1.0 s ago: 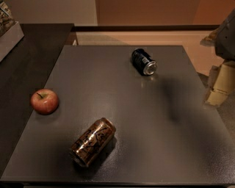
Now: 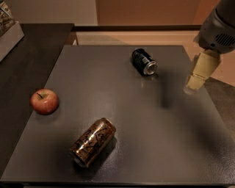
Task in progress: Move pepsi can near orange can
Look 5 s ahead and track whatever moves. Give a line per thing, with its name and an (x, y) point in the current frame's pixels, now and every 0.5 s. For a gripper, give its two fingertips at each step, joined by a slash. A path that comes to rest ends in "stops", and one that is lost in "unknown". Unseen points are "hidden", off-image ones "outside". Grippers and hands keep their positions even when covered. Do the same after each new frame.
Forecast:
dark blue pepsi can: (144, 62) (144, 62) (144, 62) (144, 62) (144, 62) (144, 62) (146, 62) (147, 61) (149, 61) (150, 55) (151, 58)
robot gripper: (188, 91)/(195, 40) (174, 78)/(192, 41) (160, 69)/(187, 42) (147, 62)/(183, 44) (137, 58)/(176, 46) (132, 59)/(171, 48) (132, 60)/(166, 50) (136, 62)/(162, 53) (140, 63)/(158, 56) (141, 58)/(158, 51) (142, 61)/(159, 54)

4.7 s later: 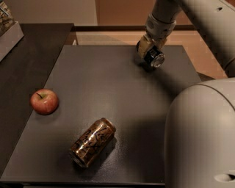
dark blue pepsi can: (151, 54) (151, 60) (151, 67) (148, 73) (140, 79) (132, 85) (126, 88) (122, 89) (117, 91) (113, 95) (110, 98)
robot gripper: (142, 56)/(159, 50) (142, 63)/(159, 56) (142, 70)/(159, 62) (140, 78)/(156, 68) (132, 86)/(147, 74) (124, 94)/(139, 80) (118, 97)/(133, 83) (114, 99)/(128, 84) (109, 100)/(123, 85) (105, 104)/(119, 89) (102, 107)/(116, 92)

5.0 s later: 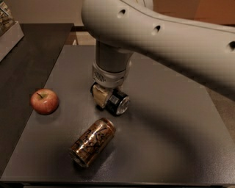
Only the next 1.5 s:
dark blue pepsi can: (110, 98) (108, 101) (107, 103) (107, 104)
robot gripper: (102, 107)/(116, 92) (100, 110)/(115, 95) (94, 113)/(118, 91) (88, 116)/(122, 87)

